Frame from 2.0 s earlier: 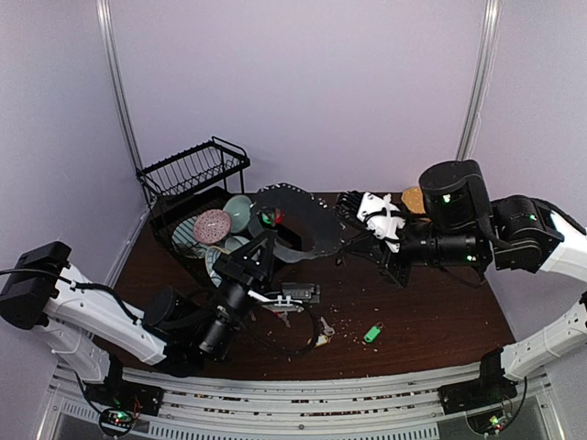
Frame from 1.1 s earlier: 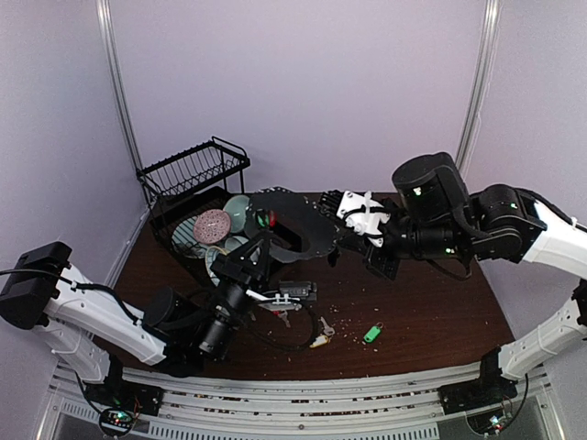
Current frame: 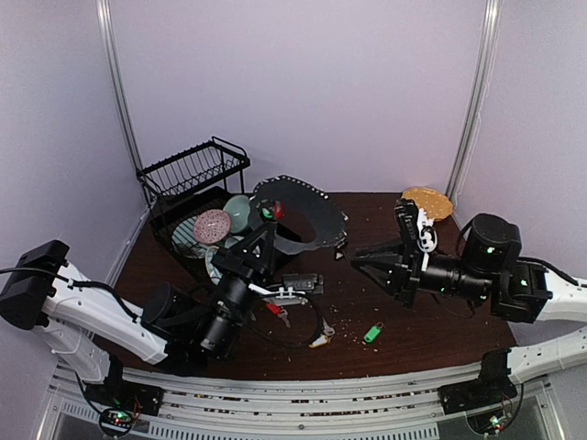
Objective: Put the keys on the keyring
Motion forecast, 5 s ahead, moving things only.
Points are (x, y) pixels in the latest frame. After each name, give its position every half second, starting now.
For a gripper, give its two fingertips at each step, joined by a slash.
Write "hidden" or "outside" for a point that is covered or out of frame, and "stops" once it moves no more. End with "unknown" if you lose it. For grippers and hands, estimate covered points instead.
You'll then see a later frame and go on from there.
large flat metal keyring: (299, 214) (299, 214) (299, 214) (299, 214) (296, 214) (294, 218) (300, 231) (302, 238) (303, 243) (304, 242) (305, 236)
key with green tag: (267, 213) (267, 213) (266, 213) (265, 213) (263, 212) (263, 216) (267, 226) (270, 231) (273, 235) stops
key with red tag: (277, 210) (278, 210) (277, 210) (277, 210) (275, 210) (274, 214) (278, 225) (280, 231) stops
key with black tag: (339, 254) (340, 255) (338, 254) (337, 253) (336, 251) (336, 253) (343, 263) (345, 271) (343, 274) (344, 277) (344, 271)
robot's left gripper: (272, 225)/(272, 226) (273, 226)/(273, 226) (272, 226)/(273, 226) (272, 226)/(273, 226) (272, 226)/(272, 226) (271, 232)/(271, 232) (279, 241)/(279, 242) (282, 249)/(282, 249) (283, 252)/(283, 252) (282, 251)/(282, 251) (270, 240)/(270, 240)
robot's right gripper: (353, 260)/(356, 252) (350, 244)/(353, 239) (339, 251)/(343, 244) (341, 248)/(345, 241) (343, 242)/(343, 242) (341, 240)/(341, 240) (349, 252)/(349, 252) (347, 263)/(347, 263) (345, 270)/(345, 268) (346, 272)/(348, 260) (373, 271)/(375, 251)

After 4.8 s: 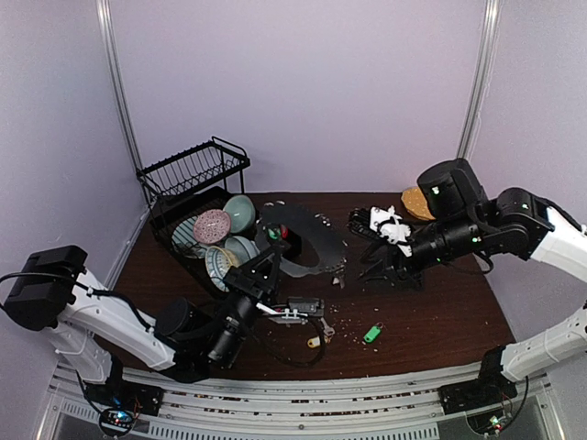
large flat metal keyring: (302, 238) (310, 234) (308, 286) (300, 299) (299, 304) (309, 312) (305, 314) (303, 314) (314, 311) (334, 293) (352, 277)
key with green tag: (272, 234) (278, 230) hidden hidden (283, 337) (296, 353) (294, 354) (294, 354) (297, 352) (307, 320) (317, 293)
key with red tag: (283, 232) (285, 232) (291, 306) (293, 325) (292, 330) (299, 347) (293, 348) (295, 346) (298, 344) (311, 326) (325, 311)
key with black tag: (338, 280) (352, 260) (345, 305) (337, 302) (333, 295) (341, 300) (339, 303) (340, 307) (348, 311) (360, 299) (372, 287)
robot's left gripper: (278, 248)/(278, 248) (287, 239)/(287, 240) (296, 296)/(296, 297) (278, 308)/(279, 308) (282, 305)/(282, 306) (290, 316)/(291, 316) (289, 314)/(289, 314) (286, 314)/(287, 315) (285, 305)/(287, 313) (274, 275)/(289, 300) (266, 272)/(282, 297)
robot's right gripper: (358, 280)/(360, 261) (380, 252)/(384, 233) (392, 223)/(402, 206) (380, 230)/(392, 217) (397, 269)/(409, 265) (353, 280)/(358, 269) (325, 285)/(326, 270) (327, 291)/(327, 288) (332, 294)/(332, 294) (364, 273)/(364, 273) (378, 268)/(378, 268)

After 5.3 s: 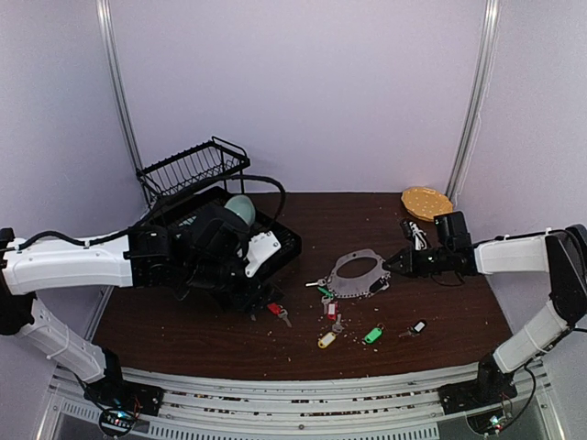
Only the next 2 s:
large flat metal keyring: (358, 274) (363, 271) (372, 280) stops
key with green tag: (321, 289) (325, 287) (335, 287) stops
key with red tag: (329, 308) (334, 304) (339, 300) stops
robot's left gripper: (264, 270)/(281, 296) (263, 269)/(280, 295) (256, 264)/(274, 290) (158, 235)/(188, 240) (128, 259)/(157, 254)
robot's right gripper: (386, 266)/(386, 266) (389, 263)/(390, 263) (406, 265)/(421, 269) (439, 231)/(469, 239) (458, 242)/(485, 257)

